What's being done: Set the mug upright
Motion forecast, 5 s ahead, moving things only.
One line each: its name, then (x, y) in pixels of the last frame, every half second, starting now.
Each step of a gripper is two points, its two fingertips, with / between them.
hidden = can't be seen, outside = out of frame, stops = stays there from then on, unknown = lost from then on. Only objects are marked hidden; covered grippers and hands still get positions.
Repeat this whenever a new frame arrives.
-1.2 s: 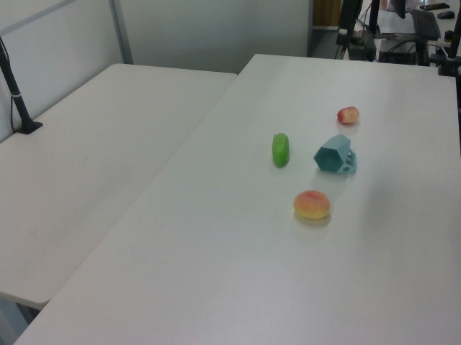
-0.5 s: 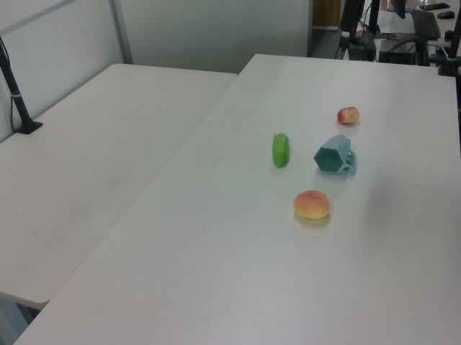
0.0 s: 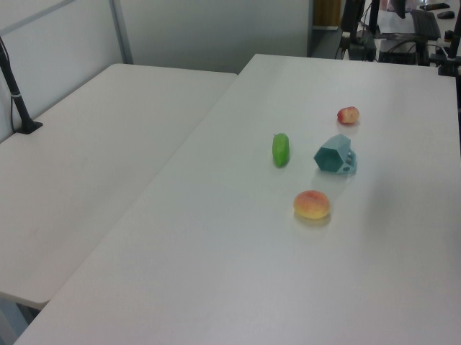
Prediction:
teal hexagonal mug: (335, 155) (335, 155) (335, 155) (335, 155) (335, 155) (335, 155) (335, 154) (336, 153) (335, 148) (332, 134) (336, 113)
gripper: (350, 40)/(343, 48) (351, 41)/(345, 50) (347, 53)/(341, 63) (342, 66)/(333, 81) (338, 91)/(327, 113) (335, 124)/(326, 150) (337, 135)/(331, 162) (337, 136)/(335, 148) (337, 134)/(336, 141) (335, 131)/(334, 134) (338, 104)/(337, 106)

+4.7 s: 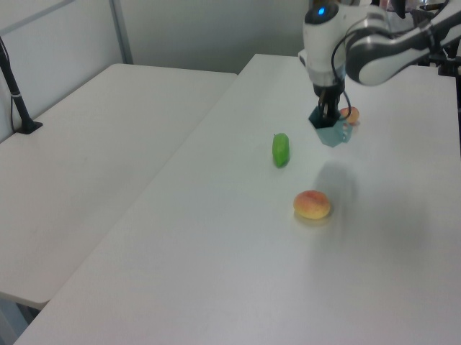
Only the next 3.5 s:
teal hexagonal mug: (331, 127) (338, 104) (333, 111) (330, 124) (329, 132) stops
gripper: (333, 120)/(332, 123) (338, 104)/(338, 105) (335, 109)/(335, 110) (328, 125)/(328, 127) (327, 130)/(327, 134) (319, 100)/(317, 111) (342, 37)/(331, 41) (366, 22)/(352, 25)

